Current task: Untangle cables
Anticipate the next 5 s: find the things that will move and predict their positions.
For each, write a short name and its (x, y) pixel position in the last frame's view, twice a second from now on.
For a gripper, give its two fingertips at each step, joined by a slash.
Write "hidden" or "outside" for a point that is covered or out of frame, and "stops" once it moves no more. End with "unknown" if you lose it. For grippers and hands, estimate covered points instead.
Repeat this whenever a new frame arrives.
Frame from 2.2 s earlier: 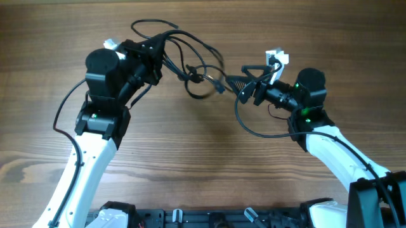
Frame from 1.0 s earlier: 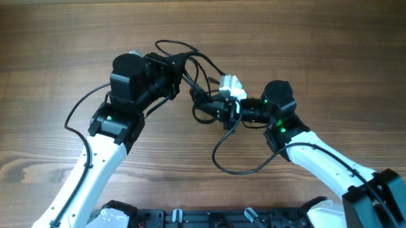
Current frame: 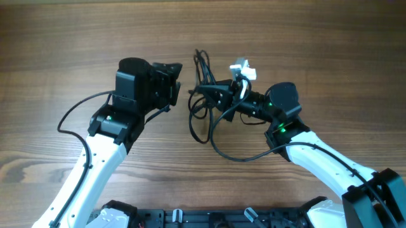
black USB cable: (202, 91) (205, 88) (208, 85) (208, 84) (207, 84) (206, 85) (207, 87) stops
robot's left gripper: (178, 83)/(180, 67) (185, 99)/(192, 83) (177, 110)/(202, 96) (175, 116)/(201, 104) (163, 121)/(191, 109) (145, 120)/(175, 108) (134, 121)/(164, 109) (161, 107)/(189, 96) (164, 95)/(192, 84) (176, 94)/(202, 92) (192, 96)/(192, 96)
robot's right gripper: (200, 86)/(200, 85) (202, 81)/(202, 81) (202, 81)/(202, 80) (202, 77)/(202, 77) (202, 77)/(203, 77) (202, 77)/(202, 77) (202, 78)/(203, 77) (202, 79)/(202, 79) (201, 82)/(201, 82) stops

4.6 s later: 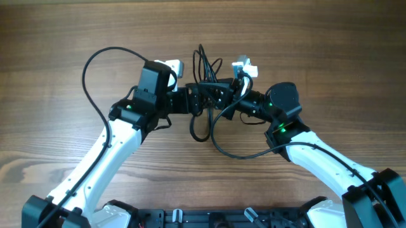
black cable with slim plugs: (204, 92) (202, 93) (196, 94) (181, 96) (167, 98) (172, 103) (190, 109) (206, 114) (209, 119) (208, 108) (204, 106)
black cable with silver-tipped plug: (204, 95) (202, 95) (196, 98) (184, 103) (174, 106) (178, 112) (192, 114) (204, 116) (205, 120) (206, 110) (201, 107)
black USB cable: (206, 88) (204, 88) (200, 88) (191, 91) (181, 95) (186, 101) (202, 103) (215, 105) (218, 106) (217, 96) (211, 93)
robot's left gripper: (177, 95)/(204, 96) (192, 95)/(192, 95) (185, 95)/(185, 96) (124, 89)/(124, 89) (95, 97)/(95, 97) (103, 92)/(103, 91) (130, 87)/(130, 86) (80, 124)/(79, 111) (113, 118)/(126, 95) (152, 111)/(175, 101) (167, 102)/(194, 97)
robot's right gripper: (200, 84)/(200, 84) (200, 85)/(200, 85) (210, 76)/(210, 76) (221, 75)/(222, 75) (224, 81)/(224, 81) (229, 85)/(229, 85) (235, 87)/(235, 87) (237, 86)/(237, 86) (237, 85)/(237, 85) (231, 71)/(231, 71) (216, 79)/(216, 79)

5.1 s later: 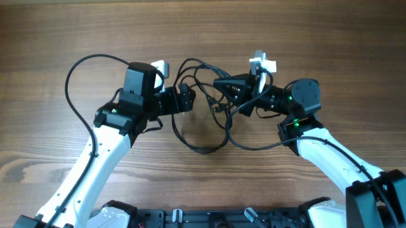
black cable with slim plugs: (203, 106) (201, 108) (199, 106) (198, 98) (197, 90) (193, 87) (192, 91) (186, 95) (179, 100) (179, 120) (179, 120)
black cable with silver-tipped plug: (200, 108) (198, 109) (197, 107) (195, 99) (193, 92) (191, 89) (190, 90) (184, 93) (178, 96) (172, 114) (171, 114)
black USB cable: (209, 93) (208, 96) (206, 95) (202, 89) (199, 82) (195, 78) (195, 81) (188, 84) (182, 86) (178, 99) (177, 101)
robot's left gripper: (168, 98)/(194, 94) (170, 76)/(195, 74) (186, 63)/(209, 78) (201, 71)/(201, 71) (172, 53)/(172, 53) (167, 50)/(167, 50) (165, 50)/(165, 50) (148, 50)/(148, 50) (132, 61)/(132, 61) (110, 97)/(119, 93) (98, 111)/(124, 92)
robot's right gripper: (215, 83)/(215, 82) (213, 92)/(213, 92) (212, 98)/(212, 98) (212, 98)/(212, 96) (211, 93)/(218, 83) (212, 97)/(218, 87) (223, 92)/(223, 92) (231, 103)/(238, 106) (225, 102)/(245, 110) stops

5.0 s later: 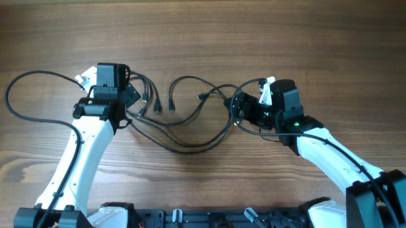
black cable with slim plugs: (179, 120) (179, 120) (179, 120) (178, 121) (178, 121) (179, 120) (180, 117) (182, 114) (190, 120) (200, 129) (200, 129)
black cable with silver-tipped plug: (171, 114) (171, 114) (171, 114) (171, 114) (170, 114) (169, 113) (166, 111) (164, 109) stops
robot's right gripper: (225, 102)/(245, 111) (220, 107)/(238, 113) (214, 115)/(230, 119) (207, 116)/(222, 118) (212, 107)/(220, 107) (201, 111)/(202, 111) (205, 101)/(205, 100) (231, 100)/(231, 100) (268, 113)/(268, 113) (267, 131)/(290, 152) (259, 112)/(289, 119)

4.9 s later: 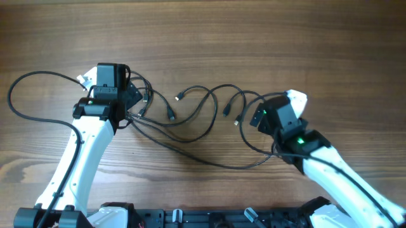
black cable with slim plugs: (200, 129) (200, 129) (200, 129) (199, 129) (201, 120) (205, 107) (206, 99) (208, 94) (213, 89) (217, 84) (226, 81)
robot's left gripper: (101, 112)/(128, 92) (101, 111)/(128, 92) (101, 111)/(128, 92) (101, 111)/(128, 92) (101, 113)/(128, 94) (109, 118)/(137, 100) (155, 113)/(184, 117) (179, 104)/(204, 122) (197, 109)/(214, 135) (212, 130)/(215, 137) (206, 128)/(206, 128)
robot's right gripper: (260, 110)/(289, 120) (262, 113)/(289, 112) (259, 115)/(274, 114) (266, 116)/(267, 116) (269, 98)/(269, 98) (279, 75)/(279, 75) (278, 72)/(278, 72) (277, 58)/(277, 58) (287, 44)/(287, 45) (291, 39)/(291, 39) (292, 38)/(292, 38)

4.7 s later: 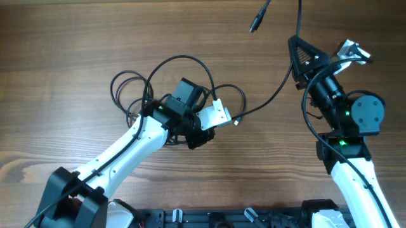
black cable with slim plugs: (219, 82) (232, 81) (244, 79) (249, 78) (252, 77) (251, 76) (251, 75) (250, 68) (254, 49) (278, 49) (295, 47)
robot's left gripper: (213, 133)/(213, 134) (199, 122)/(199, 122) (187, 117)/(191, 123) (191, 119)/(197, 129) (191, 126)/(196, 134) (169, 121)/(177, 131) (160, 122)/(163, 126) (156, 114)/(156, 114) (148, 54)/(148, 54) (169, 39)/(169, 39) (196, 41)/(196, 41)
robot's right gripper: (291, 39)/(291, 39) (293, 37)/(293, 37) (340, 28)/(340, 28) (350, 25)/(350, 25) (352, 23)/(352, 23) (353, 23)/(353, 23) (354, 22)/(353, 23) (352, 23)/(352, 23) (351, 22)/(351, 22) (374, 36)/(374, 36) (400, 33)/(399, 33)

